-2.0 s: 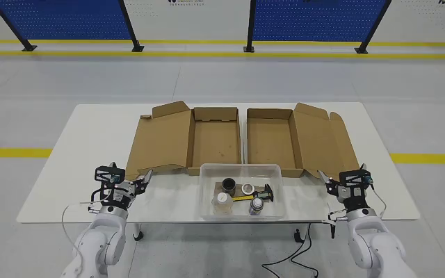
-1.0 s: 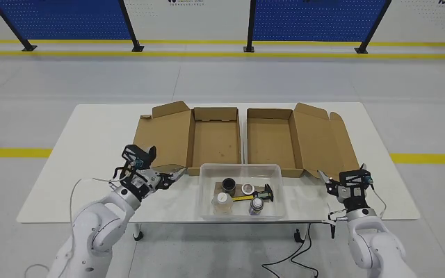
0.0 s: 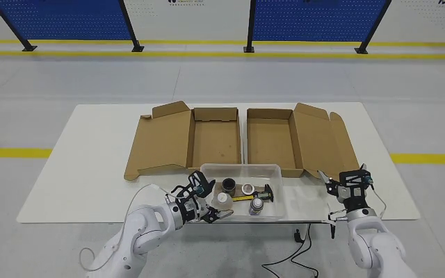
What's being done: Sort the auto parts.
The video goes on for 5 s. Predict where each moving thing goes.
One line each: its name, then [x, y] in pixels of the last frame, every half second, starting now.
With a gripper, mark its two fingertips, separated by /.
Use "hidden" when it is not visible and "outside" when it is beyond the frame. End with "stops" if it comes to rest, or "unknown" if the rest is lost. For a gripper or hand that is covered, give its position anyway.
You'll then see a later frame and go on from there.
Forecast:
clear plastic bottle: [222, 204] [222, 204] [221, 201] [220, 199] [217, 193] [214, 180] [215, 162] [216, 144] [215, 134] [210, 135] [209, 138]
robot's left gripper: [211, 178]/[233, 212] [221, 184]/[232, 201] [220, 179]/[230, 193] [218, 175]/[225, 183] [218, 166]/[225, 175] [214, 153]/[222, 162] [216, 133]/[224, 141] [217, 118]/[225, 124] [215, 105]/[224, 110] [209, 112]/[218, 116] [201, 106]/[232, 124]

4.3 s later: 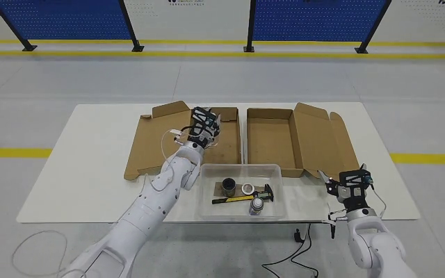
clear plastic bottle: [210, 133] [210, 137] [209, 140] stops
robot's left gripper: [211, 109]/[219, 113] [204, 111]/[227, 124] [203, 103]/[236, 122] [210, 130]/[241, 156] [209, 164]/[235, 190] [212, 170]/[240, 193] [215, 171]/[243, 188] [218, 177]/[234, 184] [220, 181]/[235, 185] [219, 182]/[233, 185] [224, 184]/[227, 185]

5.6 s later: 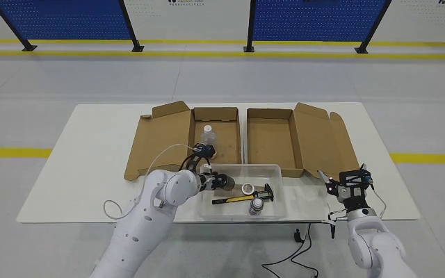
black cylindrical cup: [225, 182] [219, 177] [207, 155] [201, 152] [198, 151] [198, 153] [197, 154] [196, 157] [196, 160] hidden [196, 160]
robot's left gripper: [219, 178]/[221, 178] [211, 173]/[213, 173] [200, 152]/[202, 152] [194, 147]/[196, 147] [191, 148]/[193, 148] [192, 149]/[194, 149] [192, 152]/[194, 152] [191, 153]/[194, 153] [180, 148]/[207, 149] [192, 146]/[227, 155] [235, 170]/[261, 199]

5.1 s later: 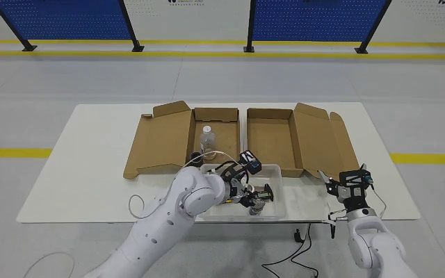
small can with white cap: [256, 206] [256, 206] [256, 206] [256, 206] [256, 203] [254, 194] [245, 179] [236, 163] [228, 152] [227, 156] [227, 158]
robot's left gripper: [241, 174]/[265, 206] [248, 182]/[270, 215] [250, 188]/[266, 212] [254, 194]/[264, 210] [255, 192]/[264, 206] [255, 184]/[265, 198] [242, 159]/[254, 171] [229, 137]/[242, 145] [223, 142]/[236, 148] [222, 146]/[234, 152] [214, 140]/[245, 155]

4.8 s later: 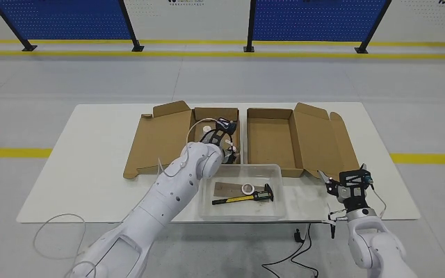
robot's left gripper: [215, 144]/[240, 156] [210, 137]/[244, 151] [179, 147]/[217, 160] [125, 165]/[168, 165] [114, 168]/[158, 167] stops
robot's right gripper: [314, 159]/[358, 154] [314, 159]/[358, 154] [314, 159]/[358, 154] [314, 159]/[358, 154] [312, 154]/[357, 148] [276, 144]/[318, 127] [248, 173]/[280, 150] [247, 176]/[279, 155] [247, 176]/[279, 152] [244, 178]/[274, 155] [247, 175]/[261, 165]

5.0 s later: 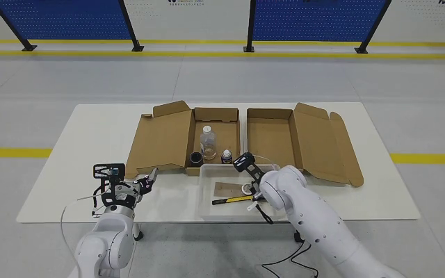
white tape roll: [248, 189] [248, 189] [248, 189] [248, 189] [246, 186] [247, 185] [261, 169] [286, 137] [283, 143] [281, 152] hidden
robot's right gripper: [247, 175]/[261, 165] [245, 175]/[257, 166] [243, 177]/[253, 170] [245, 178]/[252, 173] [246, 172]/[247, 170] [238, 174]/[240, 173] [262, 152]/[263, 152] [288, 121]/[290, 120] [281, 127]/[283, 127] [276, 138]/[286, 134] [263, 131]/[288, 110]

